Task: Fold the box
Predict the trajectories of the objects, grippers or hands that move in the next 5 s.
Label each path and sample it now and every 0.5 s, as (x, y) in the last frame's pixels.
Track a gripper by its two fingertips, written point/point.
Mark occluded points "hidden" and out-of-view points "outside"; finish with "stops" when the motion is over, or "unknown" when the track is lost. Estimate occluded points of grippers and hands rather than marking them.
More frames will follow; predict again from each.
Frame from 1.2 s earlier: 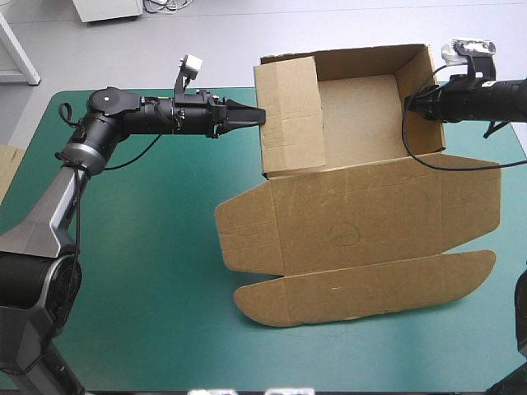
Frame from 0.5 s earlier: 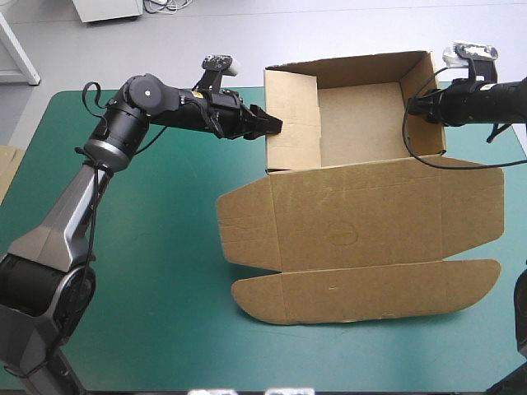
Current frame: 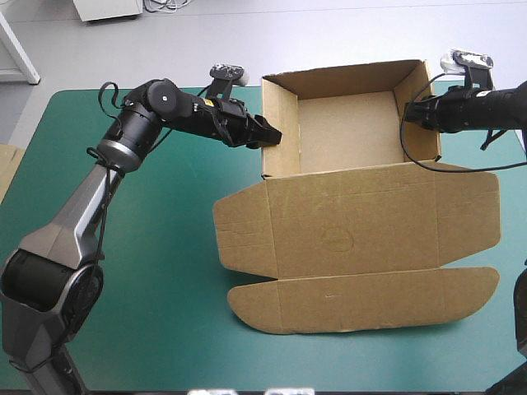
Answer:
brown cardboard box: (353, 200) (343, 210) (331, 222) (310, 234) (296, 240) (300, 241) (293, 249) (304, 244) stops
left gripper: (281, 136)/(279, 141) (269, 151)/(268, 156) (258, 167)/(256, 171) (250, 169)/(248, 173) (248, 168)/(246, 172) (252, 167)/(250, 171) (250, 168)/(248, 172) (253, 166)/(253, 170) (254, 166)/(254, 170) (257, 159)/(255, 163) (252, 163)/(250, 167)
right gripper: (408, 112)/(408, 117) (396, 120)/(396, 125) (382, 131)/(382, 136) (368, 153)/(367, 158) (362, 167)/(361, 172) (368, 168)/(367, 172) (368, 166)/(367, 170) (364, 173)/(363, 177) (369, 175)/(368, 179) stops

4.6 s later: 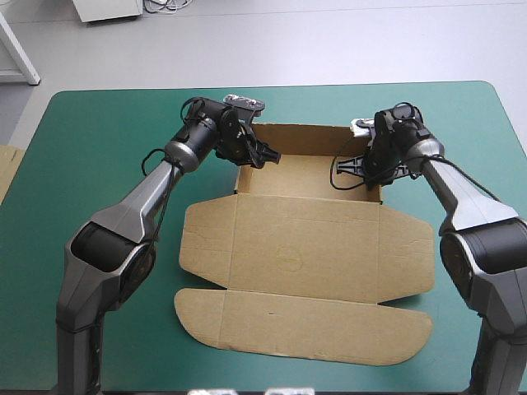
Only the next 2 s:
right gripper: (369, 174)/(368, 179) (369, 174)/(368, 179) (368, 168)/(367, 172) (367, 161)/(366, 165) (366, 155)/(365, 159)

